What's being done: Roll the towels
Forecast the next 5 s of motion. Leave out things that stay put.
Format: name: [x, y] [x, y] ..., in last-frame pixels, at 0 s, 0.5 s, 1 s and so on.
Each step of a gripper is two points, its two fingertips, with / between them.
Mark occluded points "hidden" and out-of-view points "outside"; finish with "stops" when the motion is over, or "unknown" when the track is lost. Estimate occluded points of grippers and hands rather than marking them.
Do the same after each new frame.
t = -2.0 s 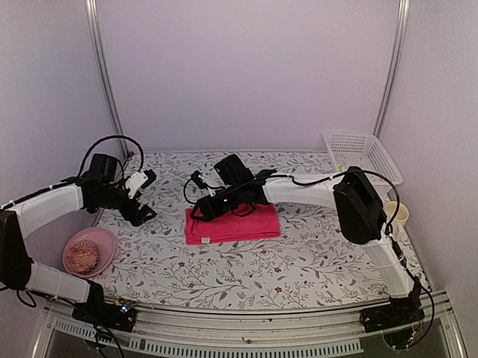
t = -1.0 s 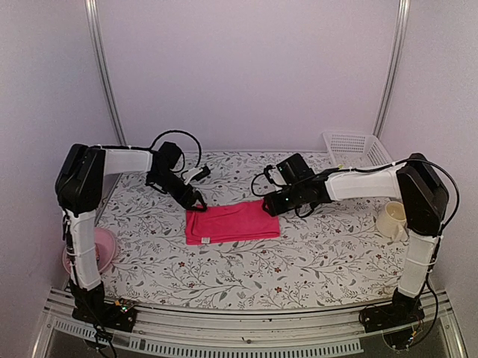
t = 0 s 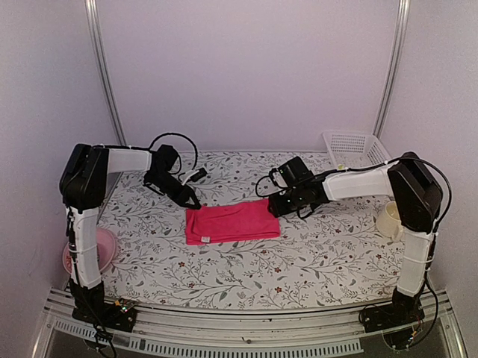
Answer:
robot's left gripper: [198, 207]/[199, 208] [193, 209]/[193, 209] [187, 206]/[189, 207] [185, 207]/[186, 208] [187, 201]/[192, 205] [189, 206]/[194, 211] [193, 209]/[194, 209] [188, 207]/[188, 207] [181, 202]/[189, 209] [190, 196]/[194, 207] [194, 223]/[196, 229]
robot's right gripper: [269, 209]/[282, 205] [270, 207]/[283, 203] [269, 203]/[283, 199] [269, 203]/[283, 200] [266, 196]/[280, 192] [266, 199]/[280, 196] [266, 200]/[280, 197] [270, 202]/[283, 199] [272, 201]/[286, 198] [272, 199]/[283, 195] [272, 221]/[276, 219]

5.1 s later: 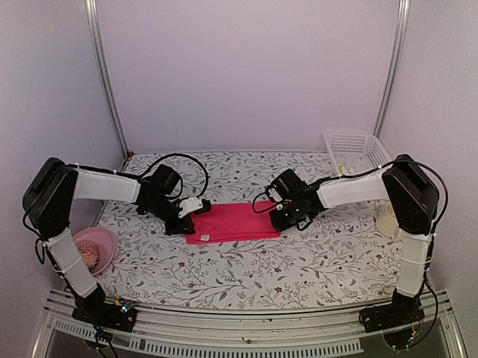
robot's left gripper: [193, 227]/[194, 233] [193, 238]/[193, 240] [193, 230]/[194, 237] [195, 229]/[196, 238] [195, 233]/[196, 239] [196, 233]/[196, 239] [195, 236]/[196, 238] [196, 235]/[196, 236] [194, 236]/[194, 238] [192, 241]/[192, 241] [193, 242]/[193, 242]
robot's right gripper: [274, 225]/[277, 224] [275, 233]/[280, 230] [272, 232]/[279, 227] [268, 239]/[275, 234] [268, 240]/[275, 235] [267, 240]/[274, 235] [267, 240]/[274, 235] [265, 239]/[273, 234] [266, 239]/[273, 234] [267, 240]/[274, 235] [271, 243]/[277, 238]

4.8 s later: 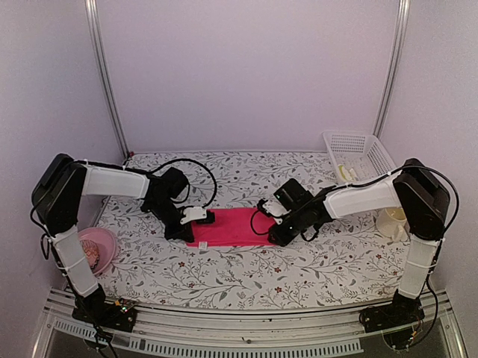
pink folded towel: [232, 227] [234, 229] [236, 230] [236, 230] [236, 230] [236, 229] [236, 228] [235, 228] [246, 223] [259, 218] [271, 213]
robot's left gripper: [192, 241]/[192, 241] [193, 242]/[193, 244] [193, 215]/[194, 230] [200, 201]/[202, 205] [202, 212]/[204, 217] [196, 206]/[199, 211] [186, 179]/[199, 200] [155, 179]/[170, 199] [141, 194]/[156, 212] stops
robot's right gripper: [269, 242]/[276, 237] [274, 245]/[279, 240] [278, 241]/[288, 233] [273, 207]/[275, 207] [270, 215]/[271, 214] [271, 215]/[273, 214] [268, 212]/[278, 207] [224, 207]/[243, 188] [207, 215]/[224, 197] [224, 202]/[246, 189] [270, 172]/[294, 164]

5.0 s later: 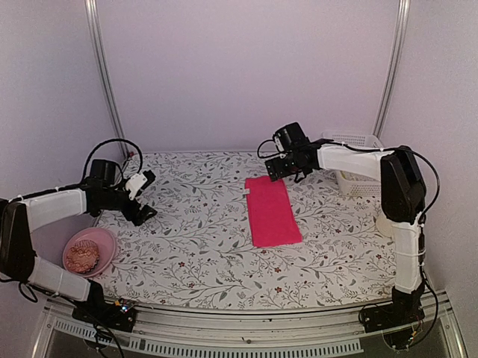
pink folded towel: [271, 213] [271, 213] [271, 213] [271, 213] [267, 216] [261, 222] [255, 228] [254, 230] stops
robot's left gripper: [141, 194]/[156, 213] [181, 202]/[185, 232] [246, 220]/[241, 251] [260, 232]/[256, 253] [258, 244]/[258, 244] [238, 247]/[238, 247] [231, 260]/[230, 260] [230, 259]/[230, 259] [228, 252]/[221, 269] [229, 248]/[222, 266] [228, 248]/[225, 261]
robot's right gripper: [270, 172]/[294, 164] [283, 216]/[303, 200] [302, 203]/[326, 191] [320, 197]/[346, 189] [311, 212]/[336, 200] [281, 249]/[296, 223] [268, 284]/[272, 256] [269, 267]/[270, 264] [268, 271]/[268, 270] [268, 261]/[269, 260] [269, 268]/[270, 267]

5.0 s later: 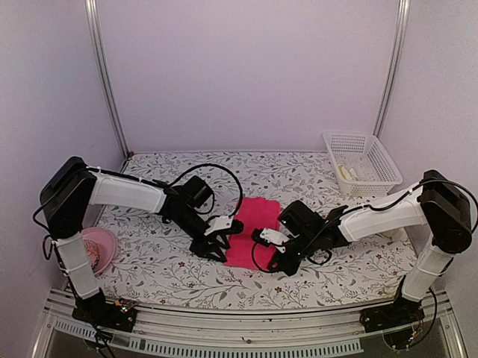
robot's left gripper: [228, 248]/[225, 261] [227, 257]/[227, 258] [226, 257]/[226, 257] [226, 256]/[226, 256] [223, 247]/[222, 254] [215, 242]/[213, 255] [229, 252]/[222, 269] [231, 249]/[226, 264] [231, 253]/[228, 262] [230, 260]/[230, 261] [227, 263]/[227, 264]
robot's right gripper: [269, 268]/[270, 267] [270, 269]/[270, 268] [270, 267]/[271, 265] [275, 265]/[276, 263] [275, 264]/[275, 264] [276, 264]/[276, 263] [275, 263]/[276, 263] [275, 264]/[276, 263] [275, 264]/[276, 264] [274, 263]/[278, 261] [272, 258]/[280, 244]

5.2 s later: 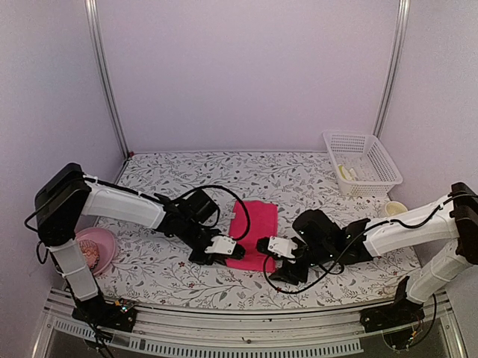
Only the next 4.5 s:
robot's left gripper: [225, 262]/[225, 263] [224, 262]/[224, 263] [223, 264]/[223, 264] [222, 264]/[222, 264] [222, 264]/[222, 264] [223, 263]/[222, 265] [214, 249]/[208, 269] [208, 249]/[203, 270] [220, 256]/[215, 272] [224, 253]/[220, 268]
robot's right gripper: [270, 277]/[274, 258] [259, 278]/[261, 257] [257, 273]/[258, 255] [253, 276]/[255, 255] [254, 276]/[255, 259] [256, 270]/[256, 267] [253, 269]/[253, 268] [250, 269]/[251, 267] [252, 265]/[253, 264] [255, 263]/[255, 263]

